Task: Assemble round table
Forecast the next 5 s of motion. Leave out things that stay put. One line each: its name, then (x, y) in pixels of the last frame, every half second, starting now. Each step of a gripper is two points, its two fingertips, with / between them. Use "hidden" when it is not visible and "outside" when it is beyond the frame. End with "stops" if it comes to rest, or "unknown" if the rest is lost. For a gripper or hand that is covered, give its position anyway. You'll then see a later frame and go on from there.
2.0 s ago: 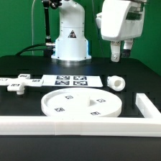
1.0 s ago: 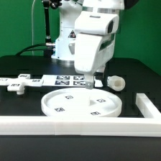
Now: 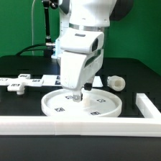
white round tabletop: (82, 104) (82, 104) (81, 105) (82, 105) (95, 105) (100, 106) (101, 108) stops
gripper: (79, 99)/(87, 90) (77, 107)/(86, 97) (78, 107)/(84, 100) (79, 107)/(84, 100) (92, 107)/(96, 100) (98, 108)/(102, 101) (99, 110)/(102, 103) (98, 111)/(102, 102) (94, 90)/(101, 82) (90, 76)/(102, 72) (87, 75)/(106, 72)

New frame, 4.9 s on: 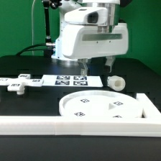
white cylindrical table leg: (116, 83) (116, 83) (116, 83) (116, 83) (116, 83) (116, 83) (116, 83) (115, 81) (115, 74) (119, 60) (118, 63)
gripper: (88, 76)/(104, 72) (96, 75)/(119, 74) (105, 76)/(128, 76) (105, 74)/(128, 75) (106, 77)/(129, 77) (104, 80)/(125, 80) (105, 84)/(126, 84) (108, 85)/(121, 85) (108, 80)/(122, 79) (111, 63)/(125, 60) (111, 63)/(126, 61)

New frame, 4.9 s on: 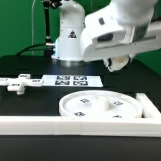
white cylindrical table leg: (118, 62) (116, 65) (113, 69) (109, 73) (104, 77) (103, 81) (101, 85) (100, 86) stops
gripper: (110, 67)/(125, 64) (112, 59)/(128, 57) (109, 66)/(125, 64) (104, 69)/(120, 67) (97, 74)/(113, 72) (95, 78)/(111, 77) (95, 81)/(111, 79) (91, 81)/(115, 79) (92, 74)/(117, 72) (94, 68)/(120, 65) (93, 69)/(117, 65)

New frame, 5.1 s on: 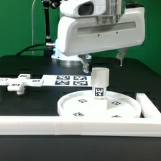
gripper: (91, 71)/(116, 66) (91, 74)/(115, 69) (86, 80)/(108, 74) (91, 80)/(109, 75) (93, 79)/(107, 76) (92, 79)/(110, 78) (94, 77)/(109, 79) (96, 77)/(107, 80) (100, 77)/(101, 81) (104, 77)/(99, 81) (106, 75)/(108, 82)

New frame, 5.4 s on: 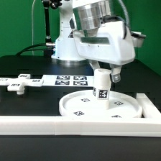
gripper: (102, 76)/(112, 81) (97, 77)/(120, 78) (94, 79)/(121, 77) (91, 80)/(118, 76) (90, 82)/(114, 76) (94, 84)/(109, 77) (96, 85)/(103, 77) (109, 85)/(105, 78) (110, 86)/(98, 78) (107, 84)/(99, 80) (105, 84)/(100, 80)

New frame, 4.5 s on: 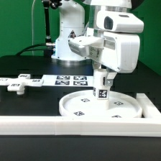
gripper: (107, 84)/(99, 80) (105, 84)/(100, 80) (97, 84)/(104, 79) (96, 83)/(107, 80) (92, 82)/(109, 81) (93, 81)/(109, 82) (94, 80)/(109, 83) (98, 80)/(106, 84) (102, 80)/(104, 84) (103, 79)/(103, 85) (102, 78)/(112, 85)

